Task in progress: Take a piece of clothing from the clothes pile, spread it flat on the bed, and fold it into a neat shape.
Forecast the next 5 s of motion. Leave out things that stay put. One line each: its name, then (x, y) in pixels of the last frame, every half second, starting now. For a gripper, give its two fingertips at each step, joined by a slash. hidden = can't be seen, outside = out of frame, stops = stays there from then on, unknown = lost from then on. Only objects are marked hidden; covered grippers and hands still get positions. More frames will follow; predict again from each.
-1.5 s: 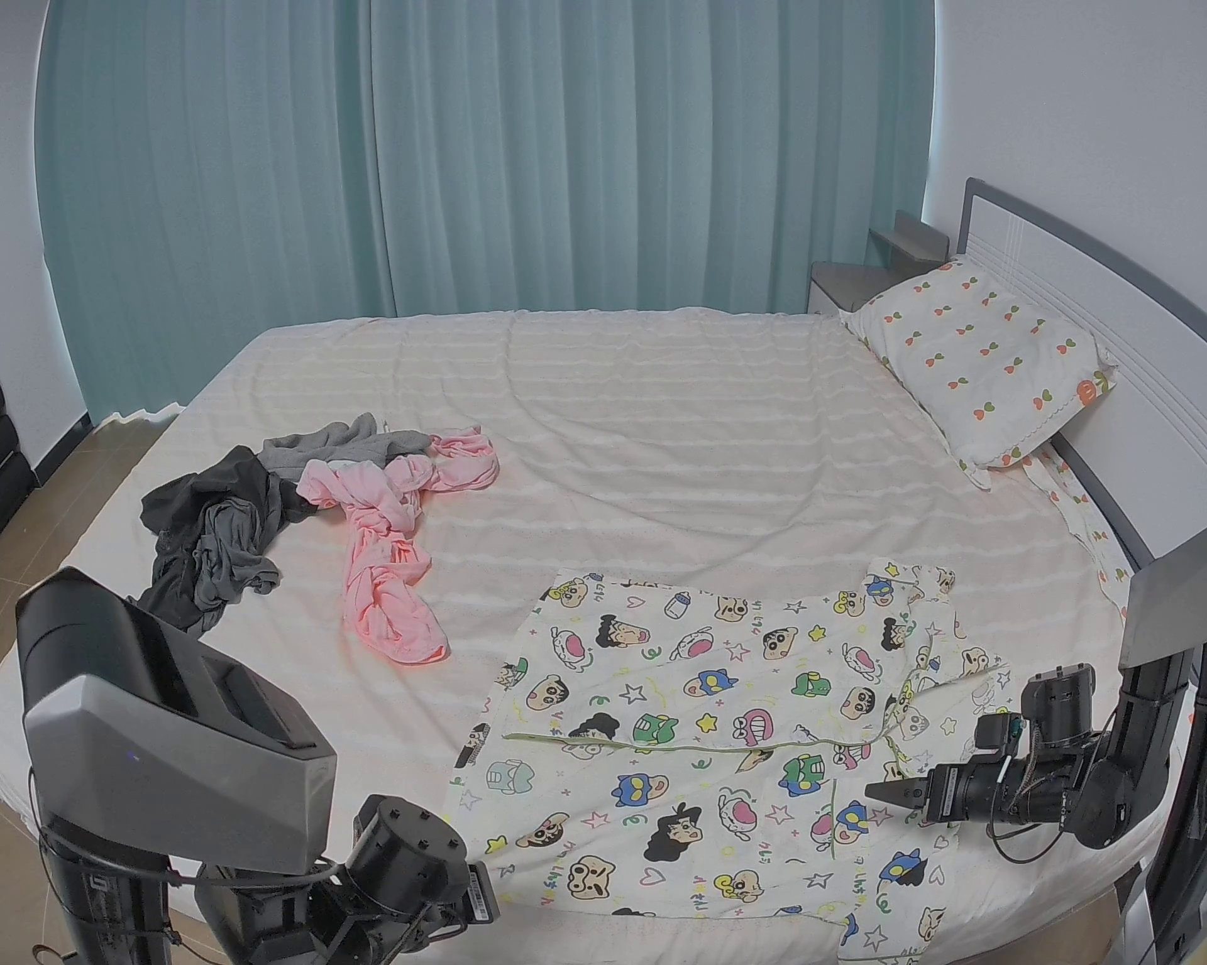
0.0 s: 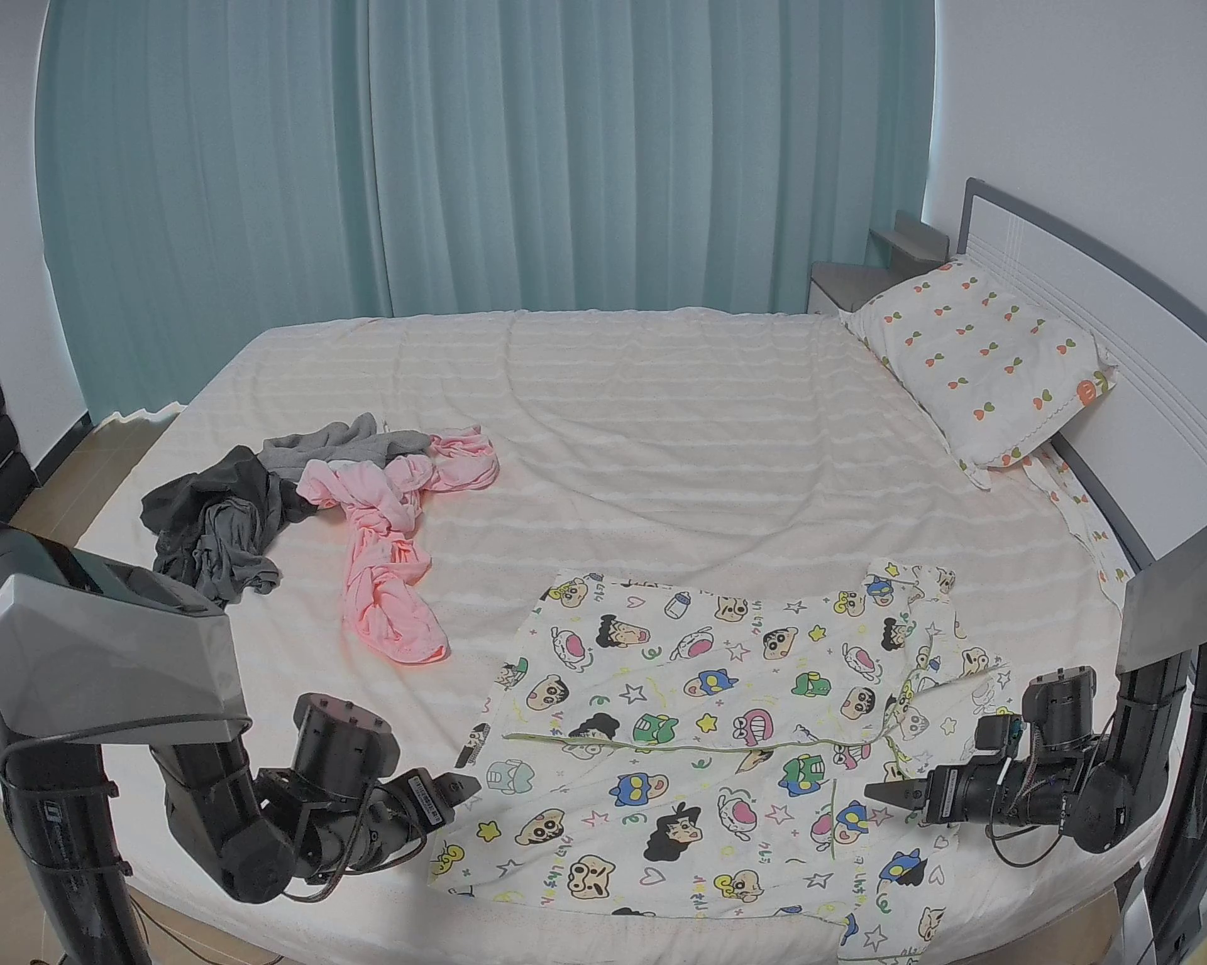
robot's left gripper: (400, 825)/(476, 788) (434, 871)/(532, 865) (473, 838)/(575, 833) (417, 807)/(514, 792) (428, 794)/(520, 786) (447, 811)/(543, 820) (482, 839)/(579, 862) (494, 850)/(593, 843) (501, 871)/(596, 835) (504, 874)/(598, 835) (524, 871)/(581, 848)

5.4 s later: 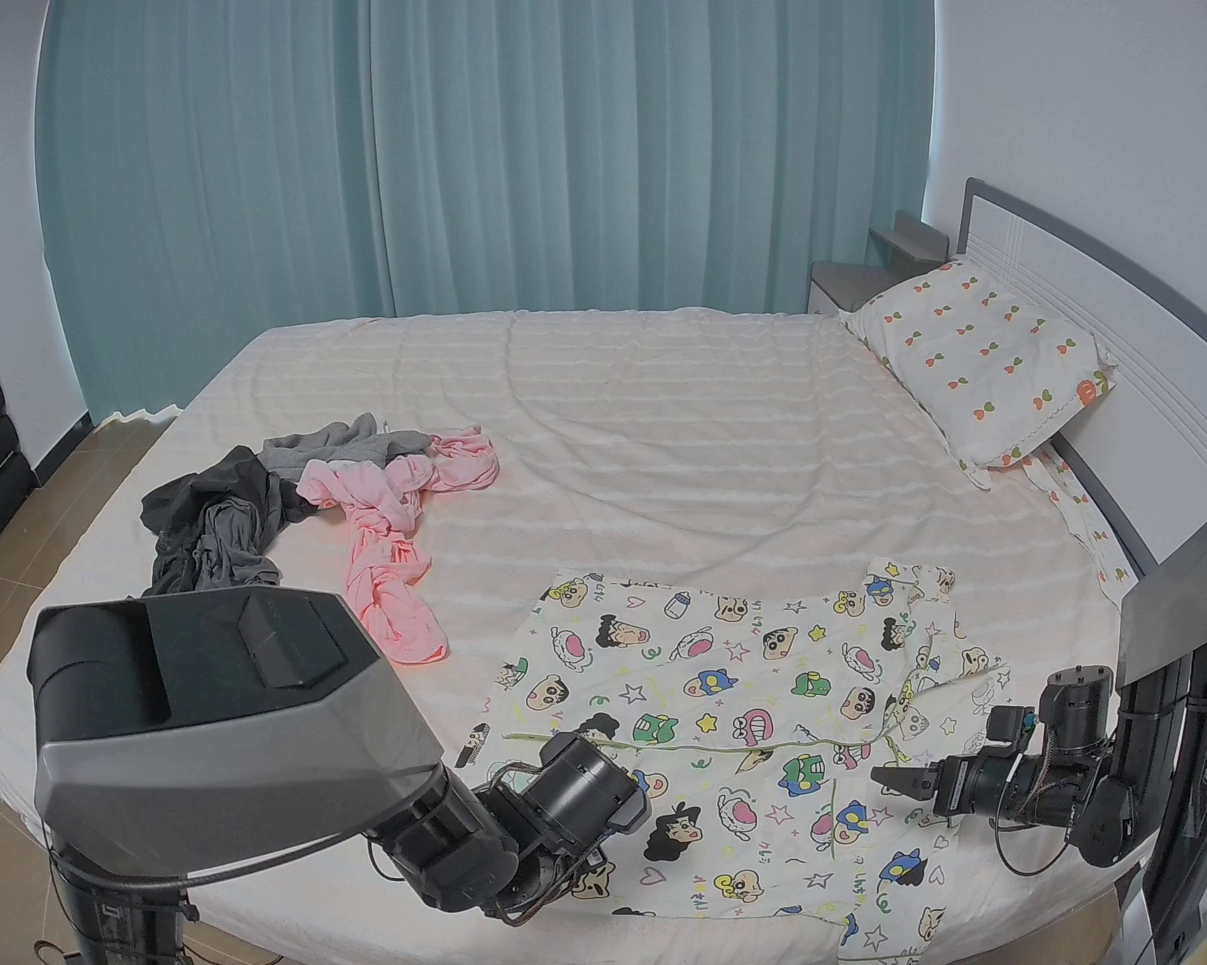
white cartoon-print pajama shirt: (736, 756) (736, 756) (736, 754) (736, 754) (736, 754) (736, 754) (736, 754) (719, 752) (668, 758) (667, 770) (666, 782)
robot's left gripper: (540, 859)/(545, 857) (509, 787)/(513, 785) (482, 721)/(486, 719) (436, 748)/(440, 747) (405, 750)/(464, 727) (421, 748)/(479, 689) (430, 751)/(476, 679) (439, 756)/(487, 685) (437, 763)/(487, 693) stops
robot's right gripper: (876, 770)/(932, 767) (875, 770)/(932, 766) (877, 767)/(933, 764) (877, 766)/(933, 763) (886, 754)/(942, 753) (929, 660)/(981, 677) (928, 610)/(979, 640) (932, 606)/(983, 636) (915, 597)/(969, 624) (891, 572)/(947, 600) (881, 564)/(935, 598)

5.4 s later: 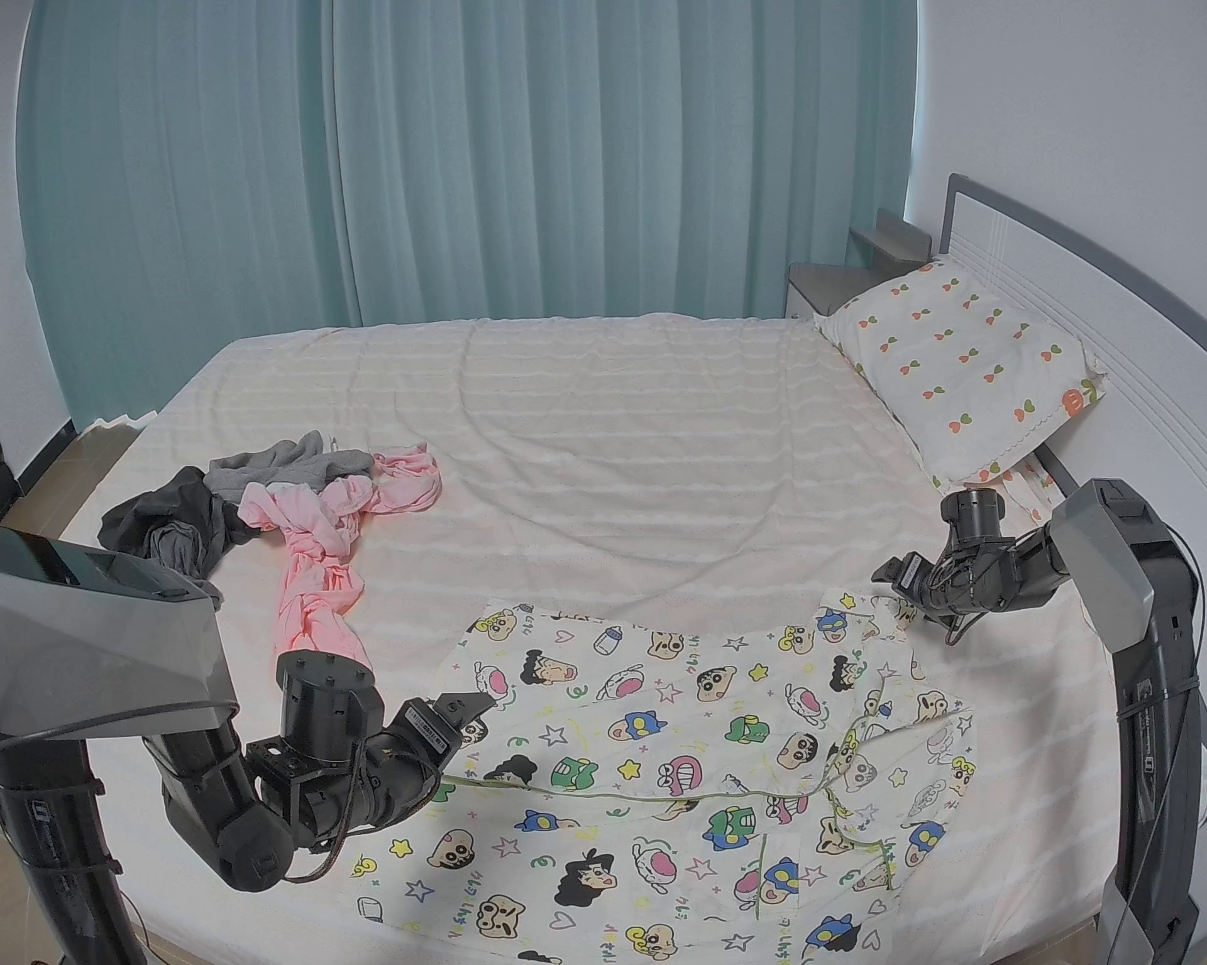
white cartoon-print pajama shirt: (666, 792) (666, 790) (666, 784) (664, 787) (664, 766) (663, 713) (658, 678) stops
robot's left gripper: (438, 771)/(488, 704) (438, 774)/(488, 708) (438, 775)/(488, 709) (439, 775)/(489, 709) (437, 778)/(487, 713) (417, 787)/(475, 729) (377, 785)/(439, 739) (343, 805)/(410, 779) (336, 813)/(401, 787) stops
robot's right gripper: (876, 585)/(921, 617) (886, 582)/(888, 583) (885, 548)/(887, 550) (873, 538)/(918, 578) (908, 590)/(958, 626) (942, 664)/(994, 691) (887, 731)/(945, 741) (840, 801)/(903, 790) (805, 848)/(866, 825) (819, 849)/(876, 828) (815, 835)/(870, 808)

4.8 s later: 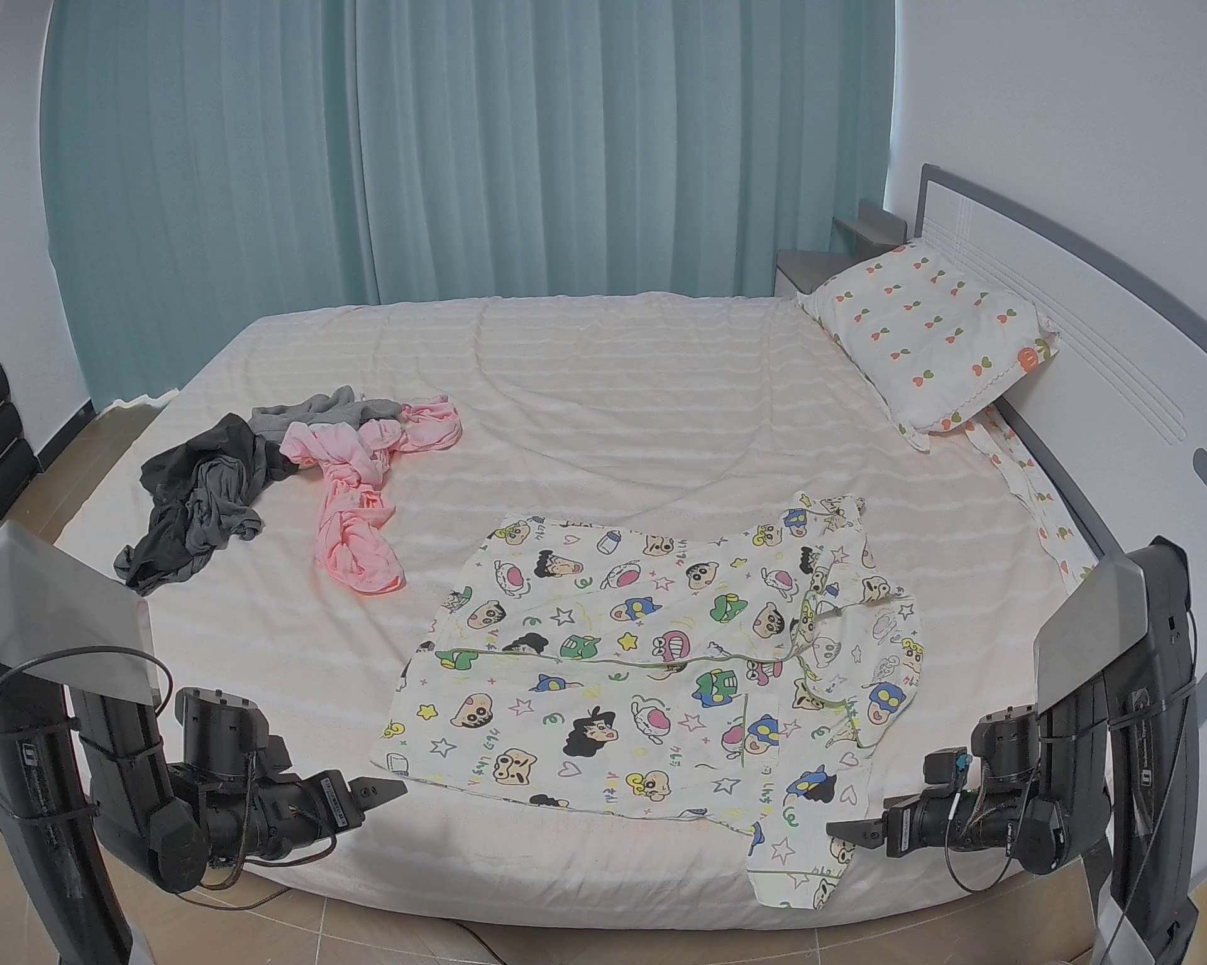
white cartoon-print pajama shirt: (656, 675) (656, 675) (657, 675) (658, 675) (660, 676) (660, 677) (663, 680) (661, 685) (657, 695) stops
robot's left gripper: (336, 816)/(402, 790) (336, 819)/(403, 793) (337, 819)/(403, 794) (315, 806)/(386, 787) (352, 762)/(420, 739) (381, 759)/(451, 745) (409, 760)/(412, 760) (390, 776)/(393, 775) (378, 800)/(381, 799) (378, 825)/(382, 825) (383, 822)/(386, 822)
robot's right gripper: (828, 827)/(885, 806) (805, 846)/(857, 816) (819, 828)/(827, 822) (829, 820)/(831, 819) (834, 840)/(836, 838) (834, 841)/(836, 840) (837, 853)/(839, 852) (837, 869)/(839, 867) (842, 871)/(844, 870) (851, 895)/(853, 893) (855, 861)/(856, 859)

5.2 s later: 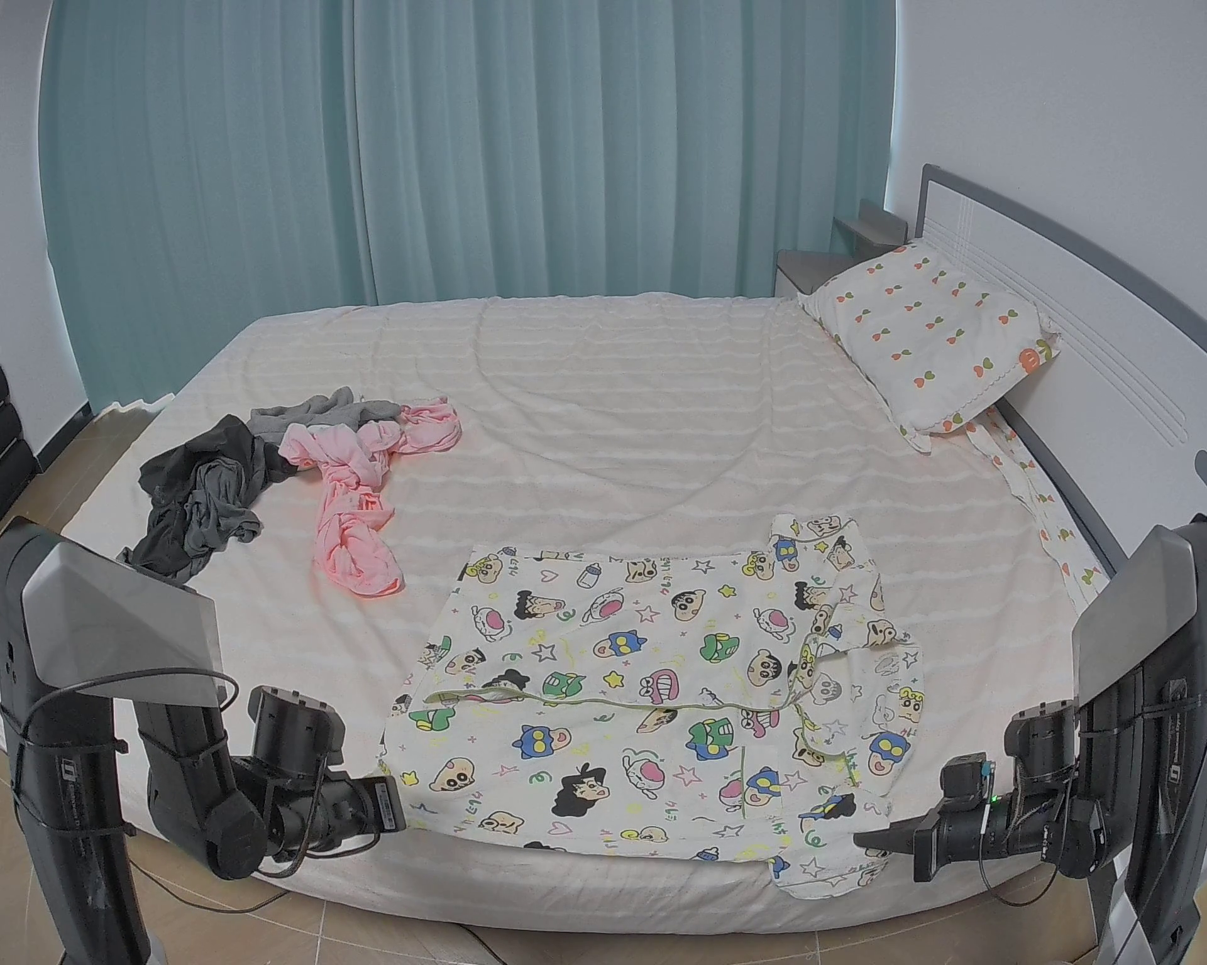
white cartoon-print pajama shirt: (658, 701) (660, 682) (662, 663) stops
robot's left gripper: (388, 789)/(392, 788) (399, 730)/(402, 729) (420, 666)/(423, 665) (434, 663)/(437, 662) (418, 672)/(469, 641) (370, 664)/(430, 614) (334, 717)/(380, 647) (331, 723)/(361, 644) (334, 737)/(364, 659) stops
robot's right gripper: (858, 837)/(860, 835) (856, 766)/(858, 764) (849, 706)/(851, 705) (860, 682)/(862, 682) (844, 685)/(874, 677) (861, 672)/(911, 666) (882, 678)/(927, 702) (834, 780)/(891, 809) (767, 758)/(836, 777) (763, 749)/(824, 760) (789, 754)/(792, 754)

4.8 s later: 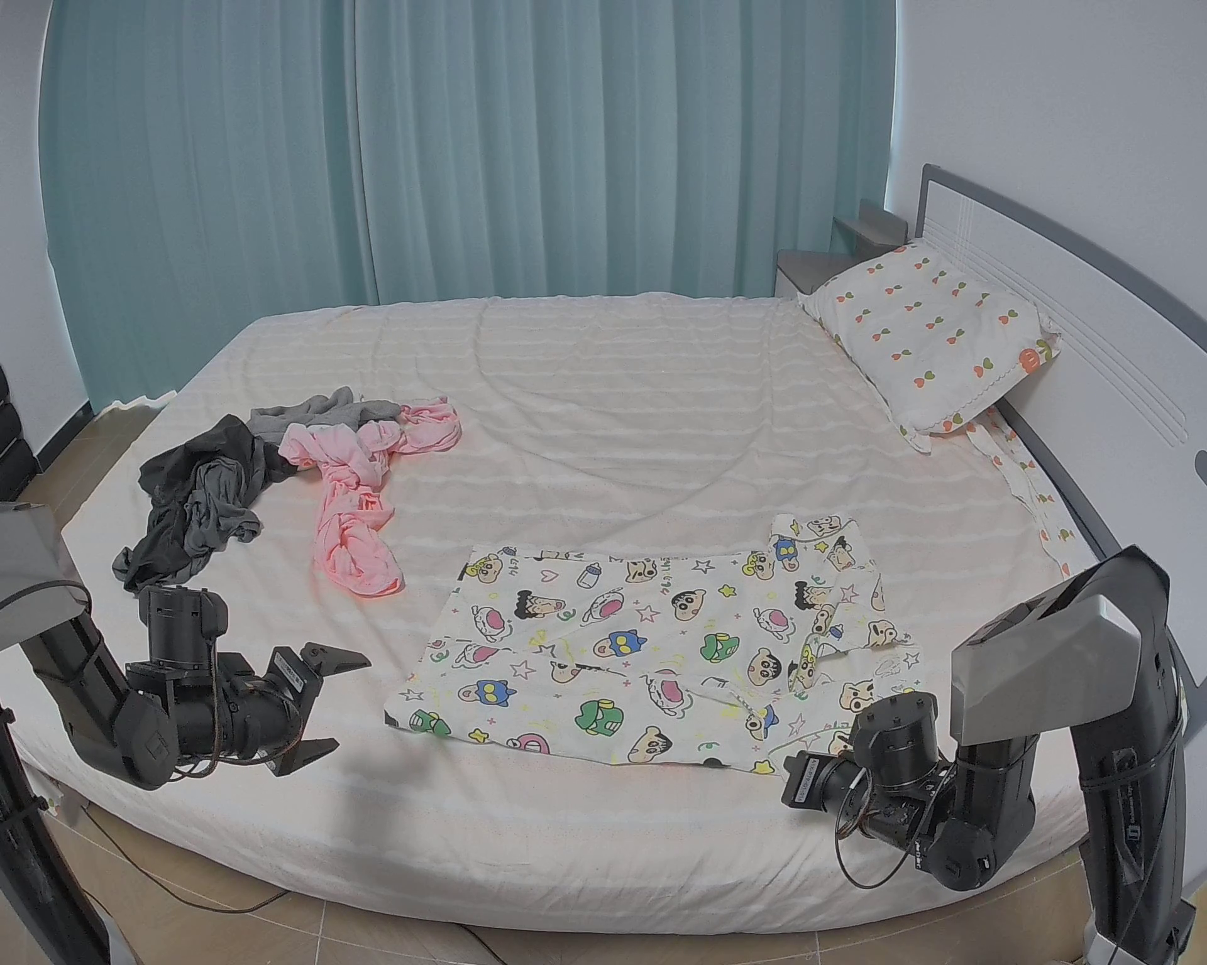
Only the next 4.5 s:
white cartoon-print pajama shirt: (662, 656) (662, 656) (662, 656) (662, 657) (662, 658) (662, 657) (662, 656) (662, 661) (665, 685) (667, 712)
robot's left gripper: (336, 742)/(365, 666) (336, 744)/(365, 668) (336, 744)/(366, 668) (336, 745)/(366, 668) (337, 747)/(369, 672) (338, 748)/(371, 673) (339, 748)/(371, 673) (345, 751)/(379, 679) stops
robot's right gripper: (791, 758)/(794, 758) (772, 751)/(775, 751) (747, 749)/(786, 755) (756, 802)/(831, 806) (739, 749)/(811, 758) (771, 697)/(836, 723) (802, 673)/(860, 705) (837, 641)/(891, 683) (854, 599)/(905, 644) (856, 595)/(908, 640)

